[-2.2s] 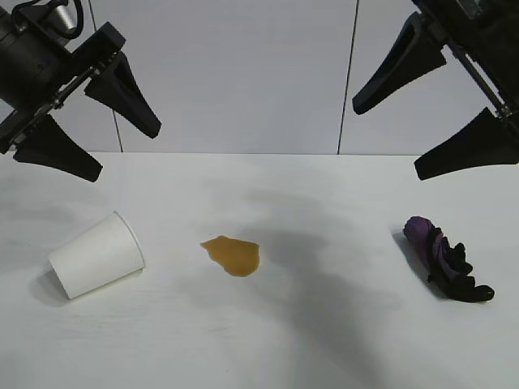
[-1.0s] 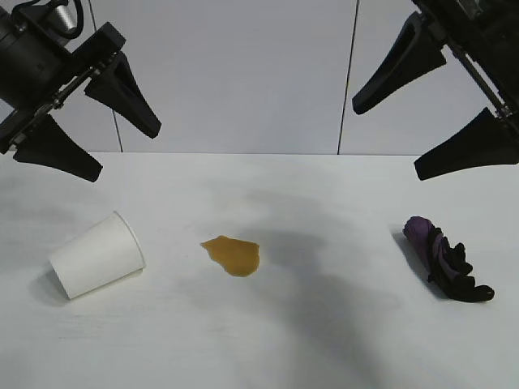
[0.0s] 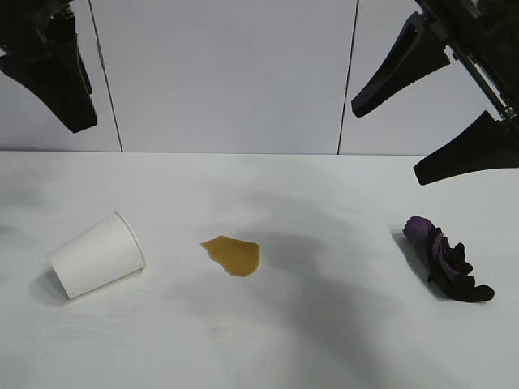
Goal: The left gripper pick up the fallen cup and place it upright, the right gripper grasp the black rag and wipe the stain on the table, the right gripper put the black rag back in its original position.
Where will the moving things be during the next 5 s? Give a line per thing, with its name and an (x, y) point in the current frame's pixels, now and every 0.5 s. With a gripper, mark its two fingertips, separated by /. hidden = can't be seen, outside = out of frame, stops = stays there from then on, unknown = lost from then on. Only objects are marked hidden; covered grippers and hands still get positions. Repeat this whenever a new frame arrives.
white paper cup: (98, 256) (98, 256) (98, 256) (98, 256) (97, 256) (96, 249) (120, 192) (153, 133) (152, 139) (140, 175) (127, 215)
left gripper: (85, 127)/(86, 92) (97, 171)/(104, 125) (109, 222)/(113, 173) (128, 244)/(124, 196) (132, 267)/(127, 219) (131, 256)/(126, 218) (153, 191)/(144, 162) (181, 120)/(167, 102) (173, 123)/(162, 105) (156, 161)/(145, 138) (143, 206)/(132, 177)

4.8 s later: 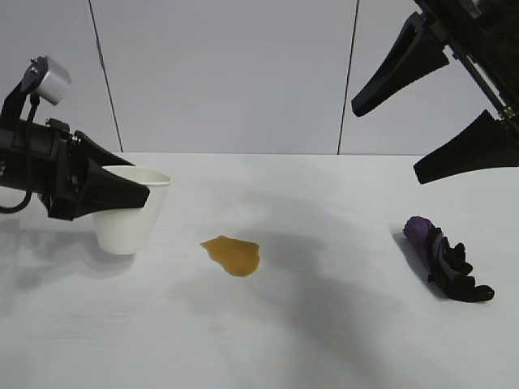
white paper cup: (130, 208) (122, 225) (121, 227) (121, 237) (128, 237) stops
left gripper: (145, 198)/(135, 170) (139, 217)/(129, 187) (138, 219)/(128, 188) (141, 231)/(130, 197) (145, 229)/(127, 188) (139, 179)/(111, 155) (101, 50)/(59, 63) outside outside outside outside

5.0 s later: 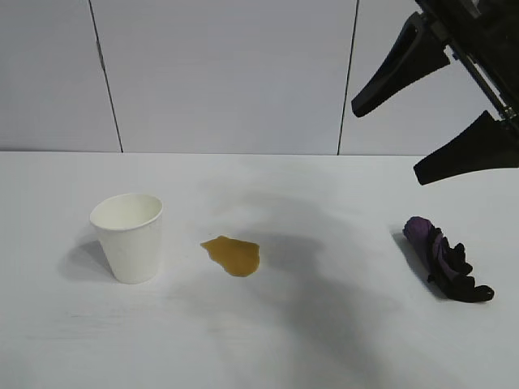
black and purple rag: (444, 262) (444, 262) (444, 262) (444, 262) (444, 262) (444, 262) (443, 262) (442, 262) (439, 267) (347, 260) (244, 210)
right gripper: (354, 110)/(417, 177) (355, 111)/(417, 177) (355, 111)/(417, 177) (374, 121)/(439, 177) (434, 162)/(508, 183) (420, 206)/(484, 222) (422, 232)/(467, 242) (429, 253)/(452, 257) (430, 267)/(440, 267) (341, 258)/(351, 257) (241, 208)/(251, 206)

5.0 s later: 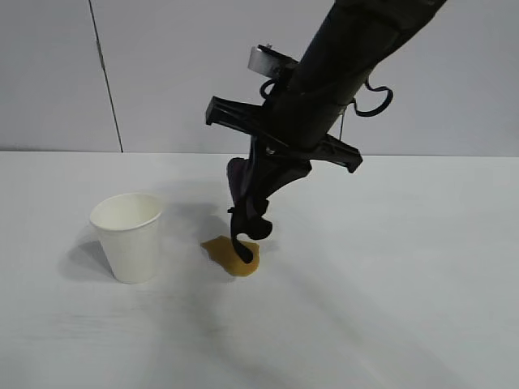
black and purple rag: (247, 207) (218, 237) (203, 247) (202, 251) (220, 258) (252, 248) (257, 248) (221, 254) (246, 254) (246, 251) (240, 248)
right gripper: (243, 206)/(253, 204) (214, 232)/(223, 231) (199, 245)/(208, 244) (198, 256)/(207, 256) (220, 262)/(230, 262) (252, 247)/(260, 246) (255, 247)/(264, 246) (216, 255)/(226, 254) (246, 255)/(256, 254) (243, 253)/(253, 252) (235, 250)/(245, 249)

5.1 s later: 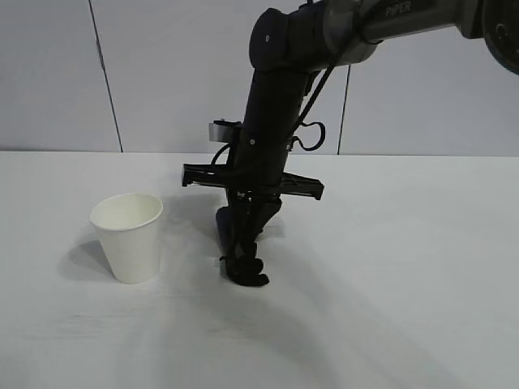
black and purple rag: (238, 247) (238, 255) (264, 256) (295, 253) (302, 253) stops
right gripper: (233, 250)/(242, 249) (236, 254)/(245, 253) (263, 251)/(273, 250) (293, 247)/(303, 246) (268, 244)/(341, 237) (268, 211)/(349, 202) outside outside outside outside outside

